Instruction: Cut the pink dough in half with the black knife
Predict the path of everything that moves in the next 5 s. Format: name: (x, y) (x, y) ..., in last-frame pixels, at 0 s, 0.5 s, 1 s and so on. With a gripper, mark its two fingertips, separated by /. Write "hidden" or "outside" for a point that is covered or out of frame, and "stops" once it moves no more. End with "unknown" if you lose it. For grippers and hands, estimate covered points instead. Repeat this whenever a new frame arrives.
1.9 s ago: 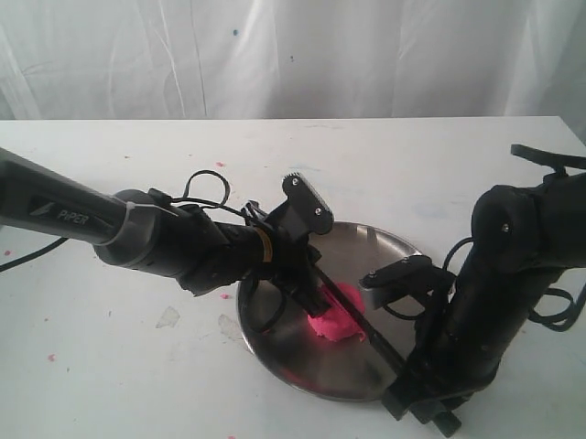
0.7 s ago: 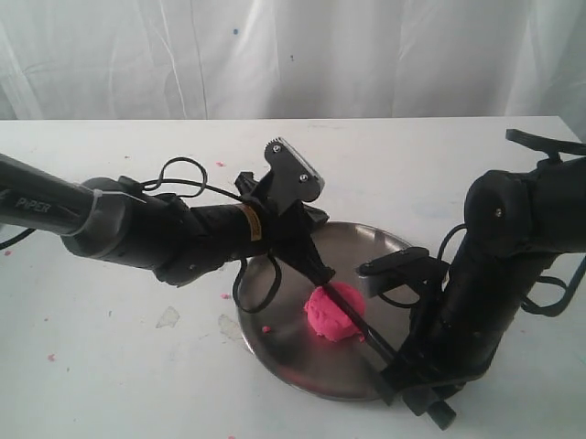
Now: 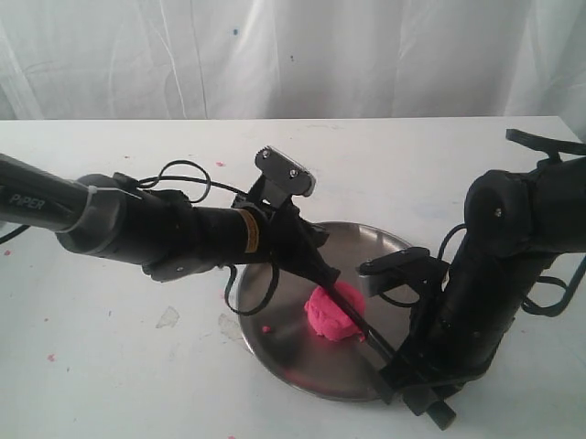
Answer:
black knife: (379, 346) (378, 348) (378, 349) (378, 351) (377, 353) (378, 356) (380, 353) (383, 347) (386, 340) (381, 281) (386, 271)
pink dough half: (329, 316) (329, 316) (329, 316) (329, 316) (329, 316) (329, 316) (326, 319) (321, 324) (317, 327) stops
pink dough half: (345, 304) (345, 304) (345, 304) (345, 304) (345, 304) (345, 304) (347, 303) (350, 302) (356, 299) (364, 295) (363, 295)
robot's left gripper: (325, 235)/(328, 236) (326, 268)/(328, 269) (323, 280)/(326, 282) (324, 281)/(326, 282) (327, 260)/(329, 262) (285, 114)/(288, 115) (45, 217)/(48, 220) (102, 276)/(105, 279) (118, 276)/(121, 278) stops
robot's right gripper: (412, 414)/(426, 405) (410, 414)/(424, 405) (410, 414)/(424, 406) (410, 420)/(424, 411) (410, 422)/(424, 414) (410, 422)/(424, 414) (408, 429)/(422, 422) (401, 424)/(415, 416) (425, 403)/(440, 395) (393, 340)/(408, 333) (413, 331)/(427, 325)

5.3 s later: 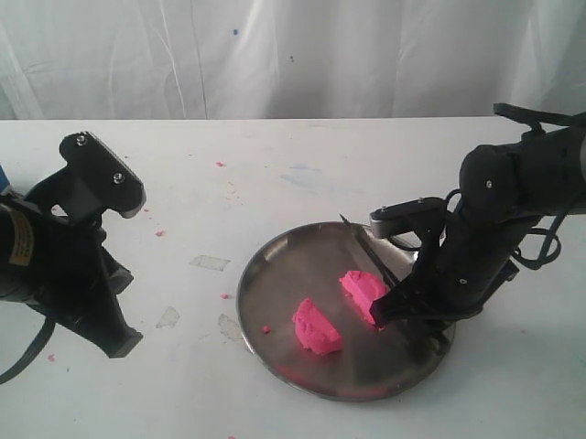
robot's left gripper: (121, 276)/(124, 279) (121, 276)/(124, 279) (121, 276)/(124, 279) (118, 279)/(121, 282) (119, 278)/(122, 281) (120, 278)/(123, 280) (121, 276)/(124, 279) (121, 275)/(124, 277) (121, 274)/(125, 276) (122, 273)/(125, 276) outside
robot's right gripper: (411, 336)/(426, 331) (405, 333)/(424, 327) (404, 332)/(423, 326) (416, 277)/(426, 276) (531, 192)/(531, 192) outside outside outside outside stops

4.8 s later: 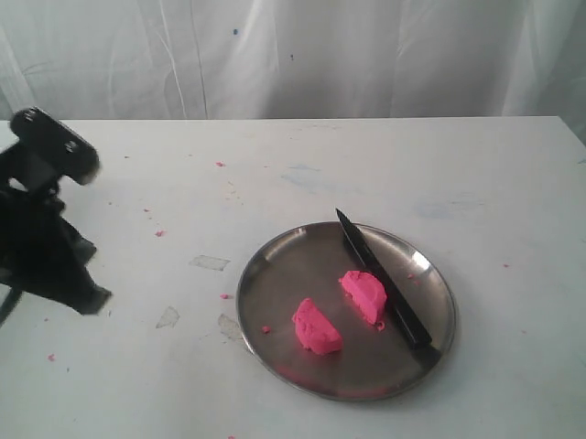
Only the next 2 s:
robot's left gripper: (87, 252)/(91, 254) outside outside outside outside

